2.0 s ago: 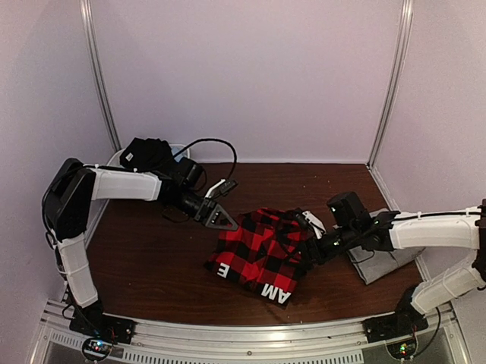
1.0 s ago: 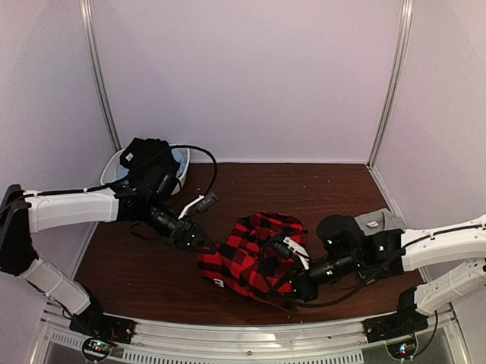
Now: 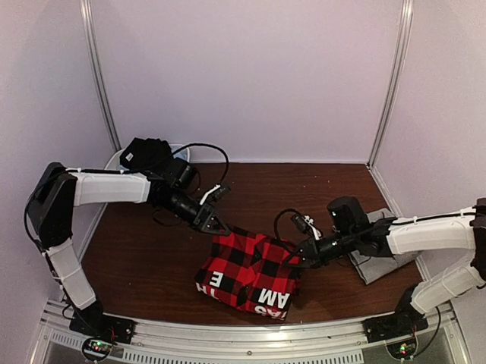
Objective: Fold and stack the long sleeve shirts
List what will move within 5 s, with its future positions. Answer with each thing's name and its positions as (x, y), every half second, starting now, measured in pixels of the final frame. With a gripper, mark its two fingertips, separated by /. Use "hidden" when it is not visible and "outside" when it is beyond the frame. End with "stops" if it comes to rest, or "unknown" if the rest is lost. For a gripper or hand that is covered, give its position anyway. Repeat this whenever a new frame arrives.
robot's left gripper: (229, 234)/(229, 234) (233, 232)/(234, 232) (235, 235)/(236, 235) (230, 214)/(236, 215) (234, 242)/(239, 244) (227, 250)/(234, 253) (218, 228)/(227, 232) (229, 266)/(236, 273) (229, 280)/(236, 288) (218, 246)/(228, 254) (244, 232)/(253, 238)
robot's right gripper: (283, 264)/(285, 264) (284, 256)/(294, 259) (298, 249)/(311, 251) (272, 256)/(286, 253) (277, 276)/(291, 272) (282, 275)/(299, 270) (275, 241)/(298, 235) (265, 239)/(283, 233) (258, 262)/(272, 256) (256, 298)/(267, 288) (259, 313)/(269, 302)

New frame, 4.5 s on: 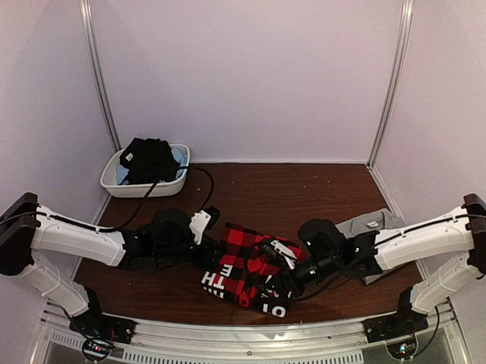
red and black plaid shirt: (254, 270) (254, 270) (254, 271) (255, 271) (255, 271) (255, 271) (255, 271) (278, 249) (308, 220) (339, 190) (313, 217)
robot's left gripper: (218, 243)/(227, 251) (244, 233)/(253, 239) (241, 228)/(252, 235) (222, 224)/(238, 232) (214, 266)/(229, 280) (215, 283)/(231, 299) (215, 280)/(232, 297) (211, 278)/(228, 295) (201, 261)/(222, 278) (191, 239)/(218, 252) (176, 227)/(202, 234)
robot's right gripper: (255, 299)/(266, 289) (259, 314)/(270, 303) (258, 306)/(272, 294) (271, 239)/(291, 233) (263, 239)/(279, 234) (268, 239)/(281, 234) (266, 241)/(275, 239) (260, 265)/(262, 265) (279, 251)/(279, 252) (333, 177)/(336, 177) (301, 209)/(304, 207)

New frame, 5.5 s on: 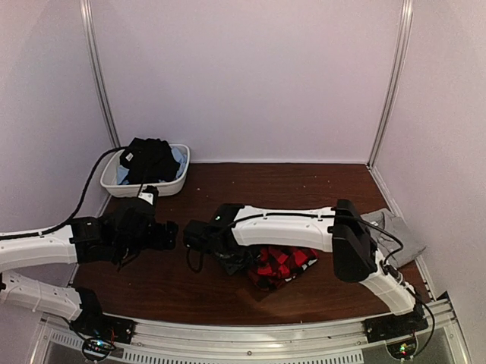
red and black plaid shirt: (269, 256) (265, 254) (265, 254) (260, 256) (237, 264) (234, 265) (237, 268) (236, 273) (231, 279) stops
robot's left gripper: (149, 224)/(177, 227) (144, 218)/(173, 221) (191, 238)/(214, 241) (210, 250)/(230, 249) (179, 247)/(202, 244) (169, 253)/(193, 250) (176, 272)/(196, 269) (183, 267)/(200, 264) (189, 244)/(205, 244) (192, 214)/(212, 216) (184, 226)/(204, 229)
robot's right gripper: (242, 262)/(252, 252) (226, 277)/(255, 255) (285, 237)/(313, 236) (281, 257)/(303, 257) (235, 302)/(259, 292) (253, 237)/(279, 231) (245, 243)/(266, 238) (259, 267)/(277, 264) (247, 295)/(270, 289) (311, 232)/(338, 238) (333, 248)/(359, 255)

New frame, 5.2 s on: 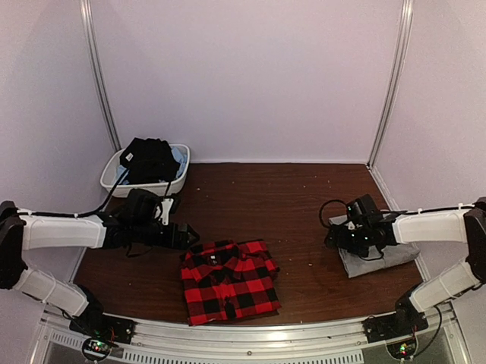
red and black plaid shirt: (229, 281) (229, 281) (229, 281) (229, 282) (234, 286) (268, 246) (309, 225) (335, 234) (335, 238) stops
folded gray shirt: (373, 243) (349, 244) (330, 246) stops
robot's left gripper: (178, 236)/(199, 238) (169, 251)/(189, 252) (173, 271)/(189, 268) (181, 279)/(193, 275) (201, 285)/(203, 284) (226, 242)/(227, 241) (288, 207)/(289, 207) (309, 229)/(309, 229) (308, 230)/(309, 230) (301, 230)/(304, 230) (280, 225)/(291, 225)
robot's right gripper: (324, 242)/(348, 249) (278, 234)/(302, 241) (260, 261)/(285, 259) (251, 266)/(270, 266) (248, 277)/(254, 278) (269, 253)/(271, 253) (341, 208)/(342, 208) (359, 229)/(360, 229) (357, 231)/(358, 231) (356, 230)/(365, 233) (366, 211)/(385, 217)

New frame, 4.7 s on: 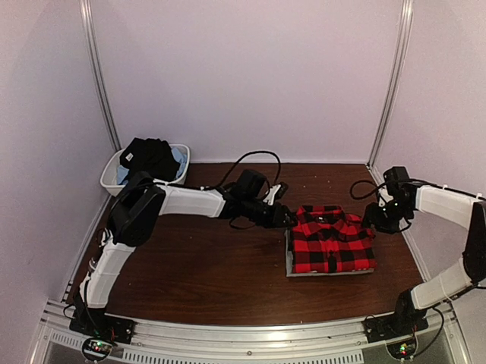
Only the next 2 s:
robot's left gripper: (289, 225)/(297, 225) (263, 205)/(278, 208) (181, 175)/(210, 181) (121, 169)/(150, 170) (115, 174)/(144, 176)
robot's right gripper: (362, 224)/(377, 228) (366, 201)/(385, 207) (360, 185)/(383, 193) (375, 168)/(399, 174) (372, 172)/(397, 177)

